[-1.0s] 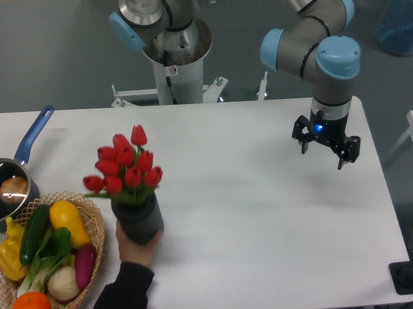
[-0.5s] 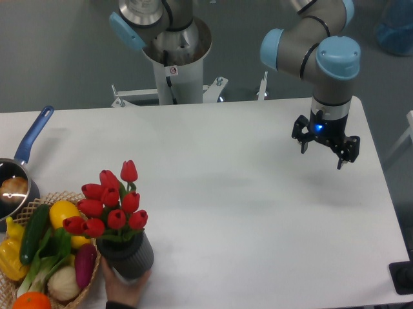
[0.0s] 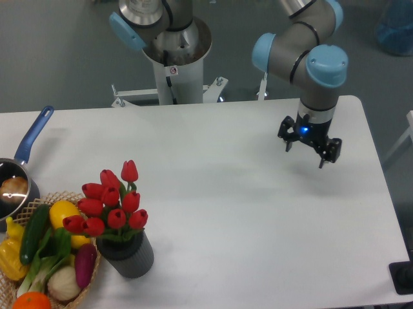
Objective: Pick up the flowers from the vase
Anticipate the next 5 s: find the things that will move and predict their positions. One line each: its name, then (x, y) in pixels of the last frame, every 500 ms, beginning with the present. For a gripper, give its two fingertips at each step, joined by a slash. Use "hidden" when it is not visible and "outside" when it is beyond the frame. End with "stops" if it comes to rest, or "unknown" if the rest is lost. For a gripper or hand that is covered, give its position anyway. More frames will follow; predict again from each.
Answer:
bouquet of red tulips: (110, 209) (110, 209) (110, 209) (110, 209) (110, 209) (110, 209) (99, 210) (94, 211) (96, 210) (91, 209) (80, 205)
dark ribbed vase: (125, 250) (125, 250) (125, 250) (125, 250) (125, 250) (125, 250) (124, 249) (122, 247) (122, 244) (122, 243) (122, 240)
gripper: (321, 165)/(290, 150) (286, 179)/(256, 162) (234, 205)/(205, 182) (183, 212)/(158, 182) (153, 217)/(133, 185) (138, 226)/(120, 192) (128, 228)/(112, 192) (114, 218)/(111, 211) (117, 214)/(116, 212) (119, 209)/(119, 209) (113, 202)/(113, 202)

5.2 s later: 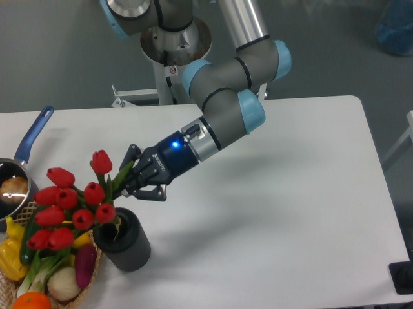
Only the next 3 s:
bouquet of red tulips: (77, 203) (62, 181) (64, 172) (112, 193) (207, 232) (264, 221) (285, 204)
gripper: (109, 198)/(109, 198) (97, 178)/(97, 178) (94, 169)/(94, 169) (139, 168)/(139, 168) (232, 202)/(232, 202) (282, 187)/(282, 187) (296, 170)/(296, 170)

